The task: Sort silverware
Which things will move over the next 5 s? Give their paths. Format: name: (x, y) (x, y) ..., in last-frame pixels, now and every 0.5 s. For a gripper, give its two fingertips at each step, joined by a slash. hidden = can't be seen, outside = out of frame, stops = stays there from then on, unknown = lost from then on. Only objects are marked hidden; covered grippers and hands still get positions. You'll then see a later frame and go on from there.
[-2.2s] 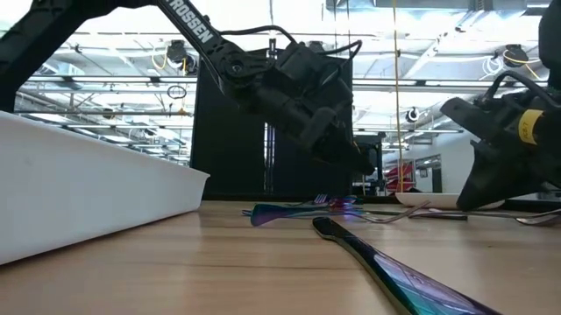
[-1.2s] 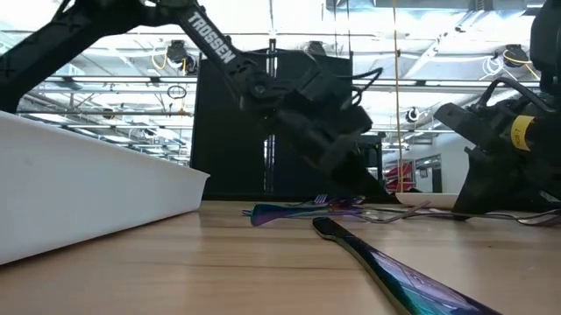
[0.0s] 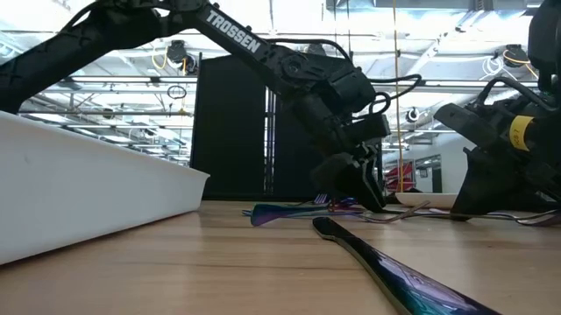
rose gold fork: (494, 217) (494, 217) (494, 217) (496, 217) (503, 217) stops
robot's left gripper: (382, 202)/(378, 207) (370, 210)/(365, 214) (374, 202)/(370, 203) (374, 201)/(371, 202) (373, 201)/(370, 202) (373, 200)/(370, 202) (373, 200)/(370, 202) (373, 200)/(370, 202) (372, 200)/(369, 202) (366, 201)/(363, 202) (376, 196)/(375, 197)
robot's right gripper: (464, 225)/(464, 225) (452, 198)/(452, 198) (463, 196)/(463, 196) (470, 215)/(470, 215) (492, 213)/(492, 213) (466, 192)/(466, 192) (458, 199)/(458, 199) (459, 213)/(459, 213) (461, 214)/(461, 214) stops

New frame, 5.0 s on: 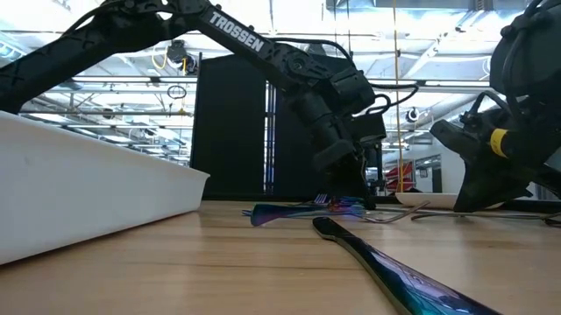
robot's left gripper: (376, 196)/(375, 197) (377, 205)/(377, 205) (376, 206)/(376, 206) (375, 205)/(375, 205) (375, 205)/(375, 205) (376, 203)/(376, 204) (378, 202)/(377, 203) (375, 203)/(375, 205) (373, 210)/(373, 211) (375, 201)/(375, 201) (378, 200)/(378, 201)
robot's right gripper: (464, 216)/(464, 216) (462, 216)/(462, 216) (460, 215)/(460, 215) (452, 191)/(452, 191) (452, 204)/(452, 204) (458, 215)/(458, 215) (460, 216)/(460, 216) (461, 217)/(461, 217) (460, 217)/(460, 217) (458, 211)/(458, 211) (440, 184)/(440, 184)

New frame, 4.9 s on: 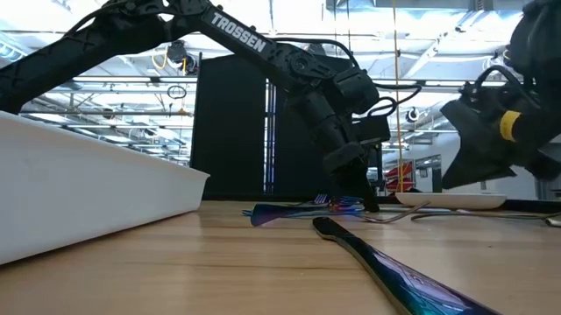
dark metallic chopstick: (393, 213) (393, 213) (393, 213) (393, 213) (393, 213) (393, 213) (393, 213) (387, 213) (383, 213) (379, 213) (376, 213)
robot's left gripper: (377, 200)/(377, 201) (382, 192)/(382, 192) (384, 188)/(384, 189) (328, 162)/(327, 161) (310, 186)/(310, 187) (306, 194)/(306, 195) (300, 215)/(300, 215) (299, 217)/(299, 217) (299, 217)/(299, 217) (331, 174)/(331, 174) (372, 151)/(372, 154)
robot's right gripper: (441, 183)/(441, 183) (417, 181)/(420, 181) (397, 194)/(403, 192) (400, 195)/(405, 194) (405, 191)/(407, 191) (404, 190)/(406, 190) (404, 190)/(406, 190) (416, 206)/(420, 205) (422, 221)/(427, 220) (426, 223)/(428, 223) (389, 192)/(390, 192)

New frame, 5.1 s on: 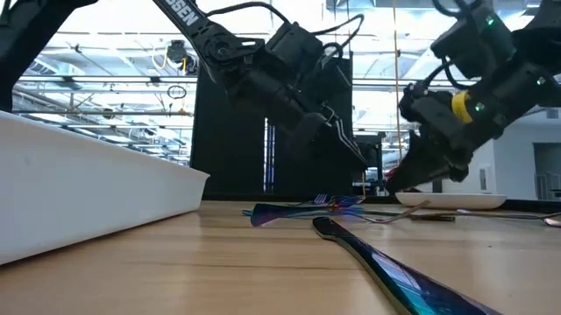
dark metallic chopstick: (375, 214) (375, 214) (375, 214) (359, 213) (342, 211) (322, 210) (317, 210) stops
robot's left gripper: (368, 154)/(369, 157) (351, 163)/(352, 164) (335, 194)/(336, 197) (305, 213)/(305, 217) (290, 219)/(290, 222) (267, 213)/(266, 216) (266, 213)/(266, 216) (267, 212)/(267, 215) (316, 149)/(315, 151) (325, 162)/(325, 165) (322, 191)/(325, 196)
robot's right gripper: (386, 185)/(387, 186) (408, 194)/(408, 194) (400, 190)/(400, 190) (419, 209)/(419, 209) (407, 208)/(407, 208) (385, 187)/(385, 187) (392, 194)/(392, 194) (391, 207)/(391, 207) (394, 211)/(394, 211) stops

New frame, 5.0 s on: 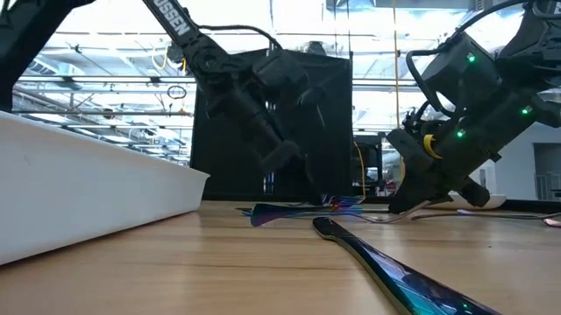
rose gold fork: (506, 217) (506, 217) (506, 217) (506, 217) (506, 217) (501, 217) (475, 215) (460, 214) stops
robot's left gripper: (322, 191)/(325, 196) (321, 202)/(323, 204) (320, 202)/(323, 202) (319, 203)/(322, 202) (319, 203)/(322, 203) (319, 203)/(322, 203) (319, 204)/(322, 203) (318, 204)/(321, 204) (316, 205)/(318, 205) stops
robot's right gripper: (396, 213)/(396, 213) (395, 214)/(395, 214) (388, 194)/(388, 194) (388, 192)/(388, 192) (385, 199)/(385, 199) (382, 204)/(382, 204) (387, 217)/(387, 217) (394, 221)/(394, 221) stops

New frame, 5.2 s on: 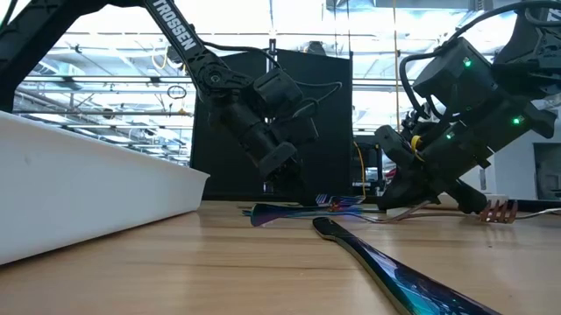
dark metallic chopstick: (311, 209) (310, 209) (308, 209) (305, 210) (305, 210) (302, 210) stops
rose gold fork: (460, 214) (475, 215) (478, 216) (478, 216) (478, 216) (474, 215) (480, 216) stops
robot's left gripper: (314, 205)/(314, 205) (315, 204)/(315, 204) (314, 202)/(315, 202) (315, 193)/(315, 193) stops
robot's right gripper: (392, 220)/(392, 220) (390, 219)/(390, 219) (385, 178)/(385, 178) (387, 180)/(387, 180) (380, 192)/(380, 192) (374, 209)/(374, 209) (381, 218)/(381, 218) (368, 202)/(368, 202) (371, 203)/(371, 203) (376, 206)/(376, 206) (382, 211)/(382, 211)

